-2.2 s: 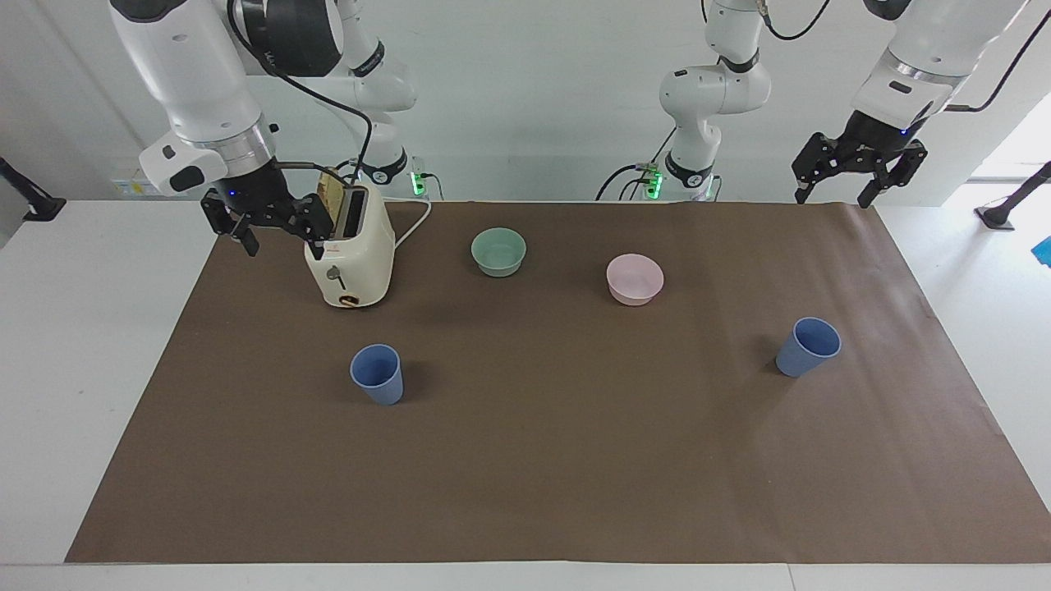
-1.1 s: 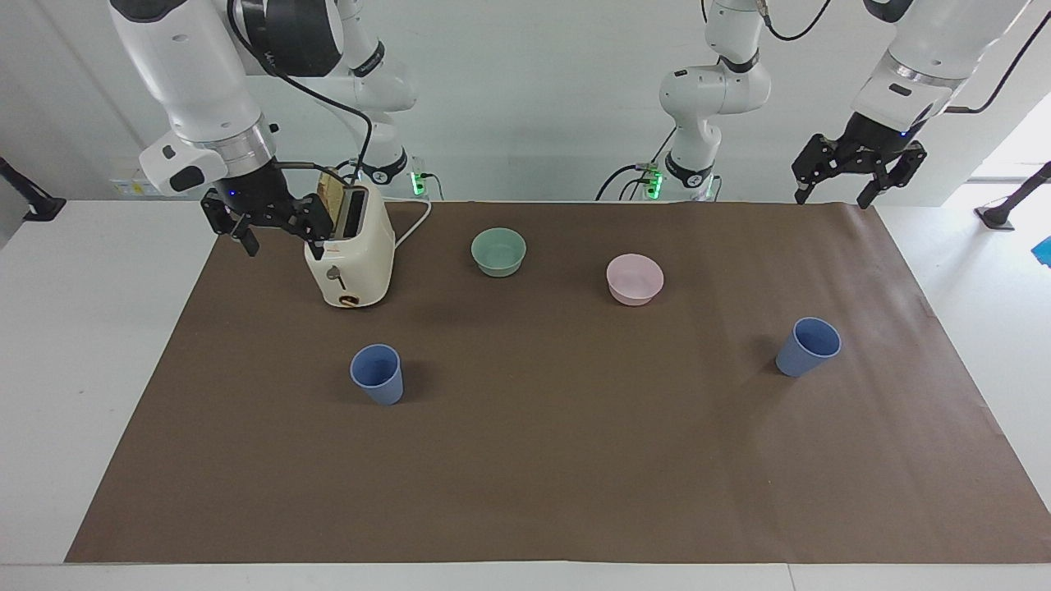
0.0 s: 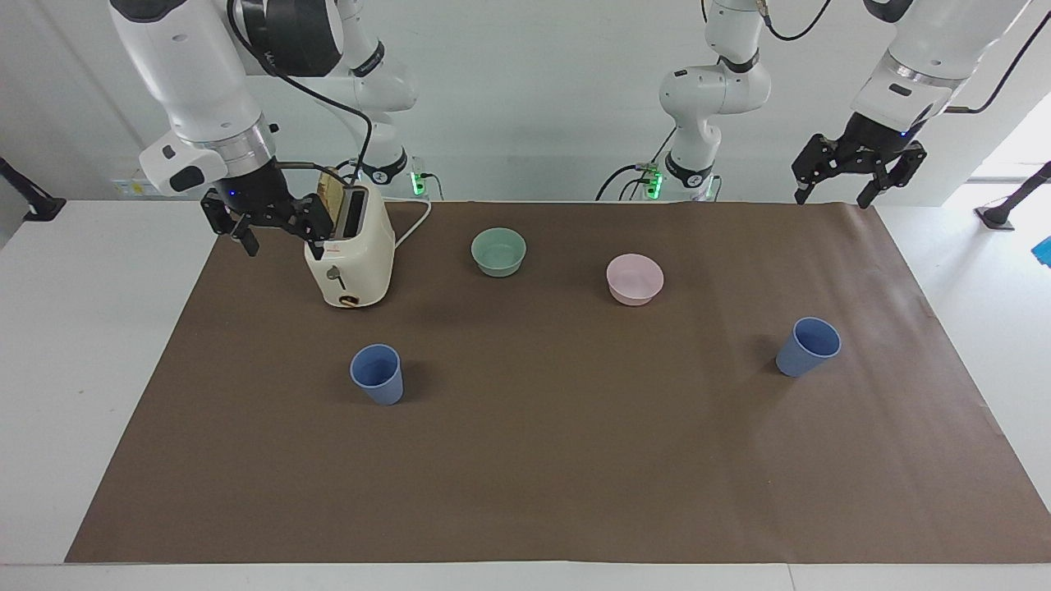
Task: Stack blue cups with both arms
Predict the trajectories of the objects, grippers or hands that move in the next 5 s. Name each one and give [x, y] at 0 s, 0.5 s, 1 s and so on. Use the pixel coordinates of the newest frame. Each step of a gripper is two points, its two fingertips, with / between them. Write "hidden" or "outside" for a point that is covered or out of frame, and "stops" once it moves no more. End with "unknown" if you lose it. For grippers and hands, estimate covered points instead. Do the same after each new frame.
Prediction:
robot's left gripper: [803, 200]/[861, 203] [803, 200]/[861, 203] [803, 200]/[861, 203] [807, 201]/[865, 203] [828, 214]/[884, 214] [870, 229]/[925, 230] [890, 241]/[944, 242] [880, 283]/[930, 282] [846, 326]/[888, 323] [820, 336]/[855, 333] [828, 339]/[839, 338]

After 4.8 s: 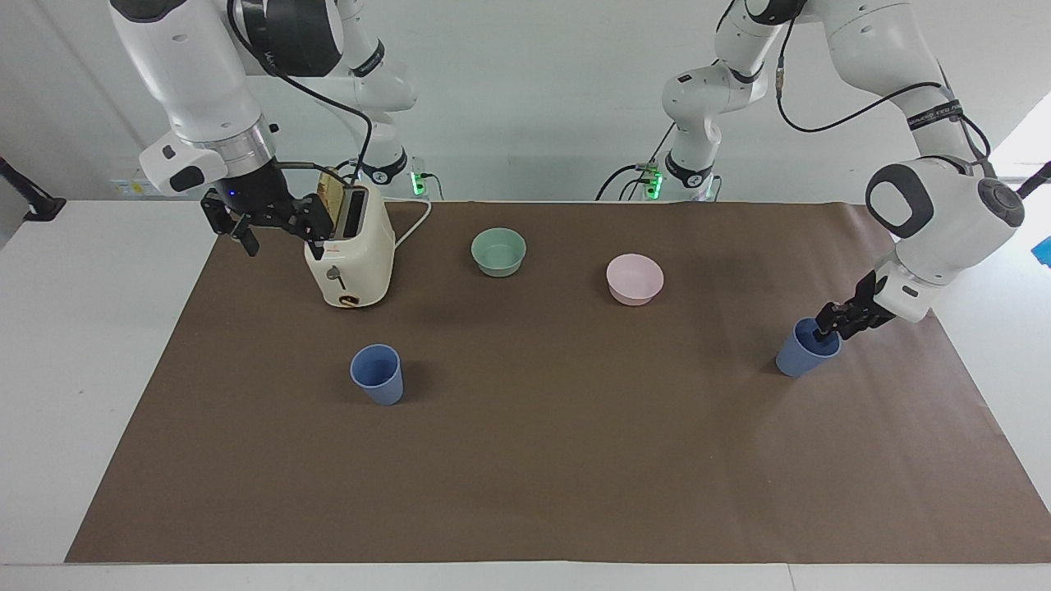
blue cup: [808, 346] [813, 348] [802, 340] [718, 333] [640, 331] [603, 350] [581, 351] stops
robot's left gripper: [821, 339]/[845, 336] [839, 341]/[841, 340] [832, 327]/[833, 327] [739, 322]/[741, 321] [661, 317]/[662, 317] [622, 341]/[624, 340] [600, 343]/[602, 343] [594, 342]/[596, 341] [599, 351]/[636, 339] [692, 319]/[740, 308] [729, 297]/[780, 290]
robot's right gripper: [257, 252]/[318, 256] [257, 252]/[318, 256] [257, 252]/[318, 256] [257, 252]/[318, 256] [257, 252]/[318, 256] [257, 252]/[317, 256] [257, 252]/[317, 256] [257, 252]/[317, 256] [261, 268]/[319, 272] [280, 331]/[332, 335] [308, 371]/[357, 373]

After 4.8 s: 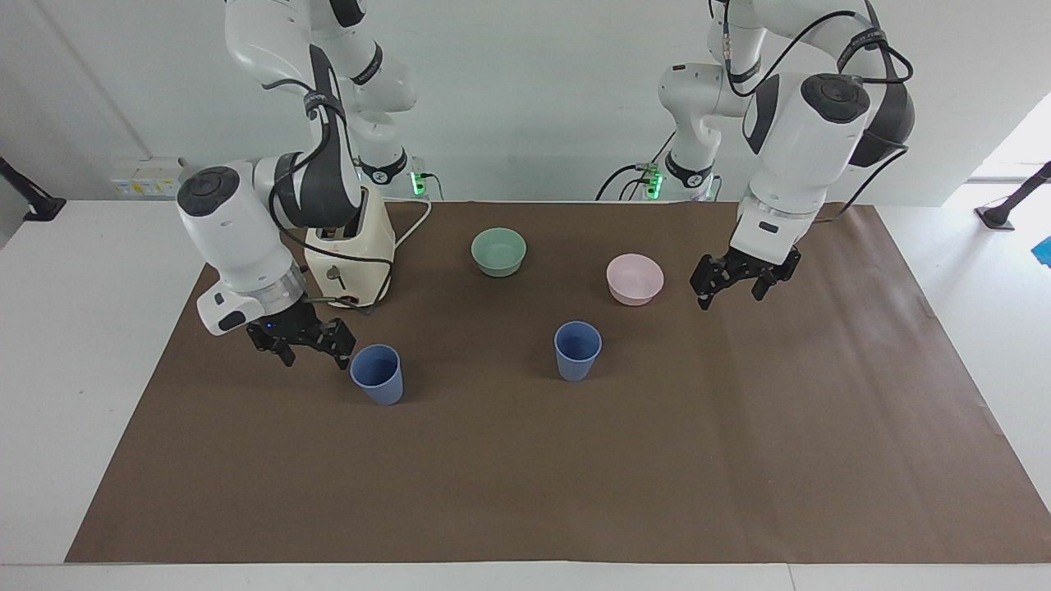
blue cup: [376, 373] [376, 373] [376, 373] [376, 377] [407, 366] [492, 337] [553, 315] [573, 314] [577, 321] stops
robot's left gripper: [708, 306]/[758, 297] [766, 283]/[820, 278] [812, 240]/[870, 242] [811, 192]/[871, 195] stops
robot's right gripper: [294, 363]/[344, 366] [319, 372]/[368, 373] [327, 375]/[373, 372] [347, 378]/[356, 378] [374, 370]/[376, 370] [474, 335]/[477, 335] [533, 312]/[536, 311] [545, 309]/[548, 309] [557, 320]/[560, 320] [556, 321]/[559, 321] [549, 325]/[552, 325]

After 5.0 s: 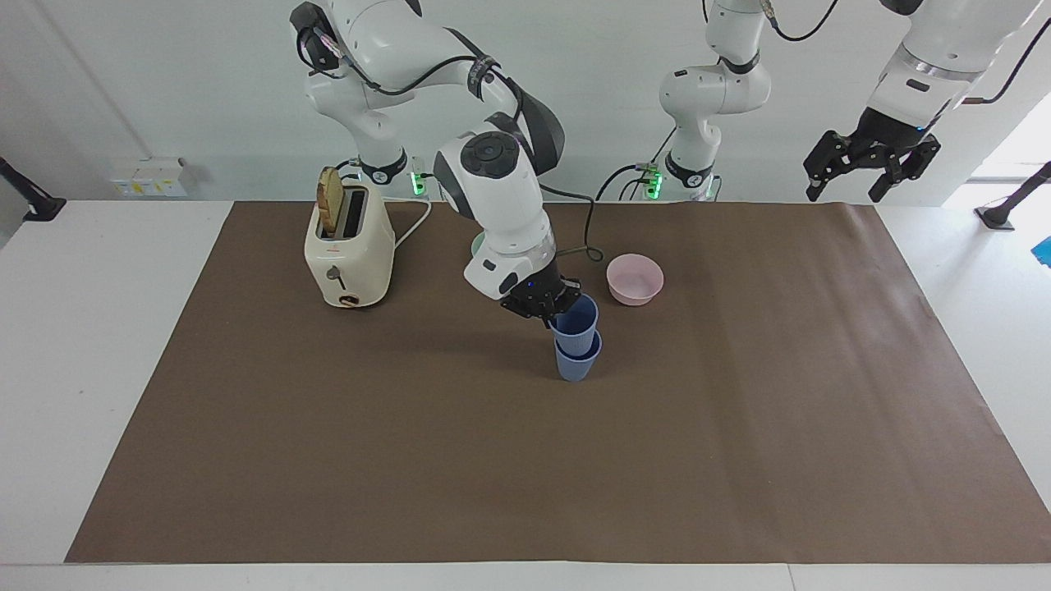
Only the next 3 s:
robot's right gripper: [549, 325]/[551, 325] [550, 334]/[552, 334] [544, 337]/[559, 336] [528, 336]/[576, 329] [478, 336]/[529, 332] [353, 304]/[409, 304] [266, 270]/[322, 278]

